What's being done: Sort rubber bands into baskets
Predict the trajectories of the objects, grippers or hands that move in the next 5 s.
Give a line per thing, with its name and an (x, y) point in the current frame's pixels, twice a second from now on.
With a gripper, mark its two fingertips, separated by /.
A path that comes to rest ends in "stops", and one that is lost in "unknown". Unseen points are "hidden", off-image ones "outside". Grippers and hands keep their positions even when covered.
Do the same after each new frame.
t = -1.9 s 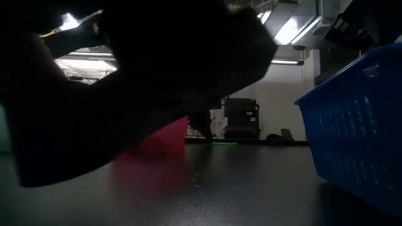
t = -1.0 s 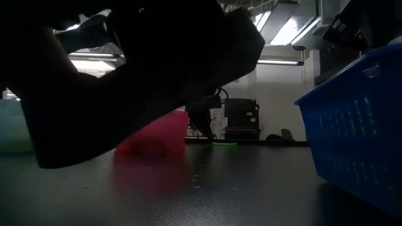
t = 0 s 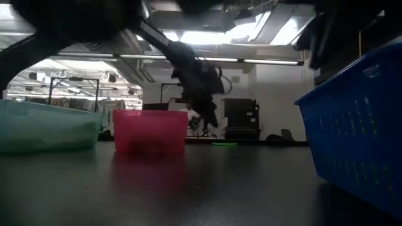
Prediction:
green rubber band: (224, 144) (224, 144) (224, 144) (224, 144) (224, 144) (225, 143) (254, 114) (289, 77) (323, 40) hidden hidden
blue plastic basket: (358, 128) (358, 128) (358, 126) (355, 116) (353, 107) (349, 134) (343, 133) stops
left gripper: (215, 127)/(218, 126) (192, 89)/(195, 87) (186, 71)/(189, 69) (191, 66)/(195, 65) (196, 62)/(200, 60) (196, 62)/(200, 60) (192, 55)/(200, 53) (188, 47)/(201, 43) (183, 39)/(202, 33) (198, 10)/(205, 8) outside
right gripper: (312, 69)/(317, 68) (247, 96)/(252, 96) (227, 131)/(238, 132) (222, 139)/(230, 137) (216, 146)/(221, 143) (217, 147)/(221, 145) (247, 116)/(252, 114) (283, 77)/(290, 75) (319, 38)/(328, 35) (359, 14)/(363, 14) outside

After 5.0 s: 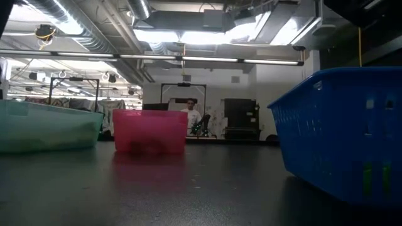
right gripper: outside outside outside outside outside outside outside outside (377, 47)/(391, 49) (366, 38)/(378, 40) (355, 29)/(365, 30)

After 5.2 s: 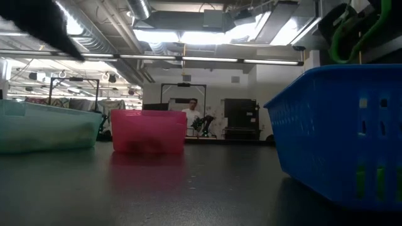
green rubber band: (359, 33) (367, 35) (374, 37) (383, 69) (391, 100) hidden hidden hidden hidden hidden hidden
left gripper: (82, 62)/(85, 59) (83, 62)/(86, 59) (85, 62)/(88, 58) (80, 41)/(79, 32) (78, 22)/(71, 8) (88, 32)/(82, 19) (99, 41)/(92, 29) (98, 44)/(92, 33) (98, 46)/(91, 36) (98, 47)/(91, 39) (98, 48)/(92, 41)
right gripper: (351, 25)/(359, 26) (355, 24)/(367, 26) (360, 22)/(375, 25) (363, 24)/(382, 28) (362, 26)/(384, 31) (351, 29)/(374, 30) (339, 31)/(364, 28) (332, 42)/(353, 39) (325, 53)/(341, 49) (320, 59)/(332, 53) (316, 61)/(326, 53)

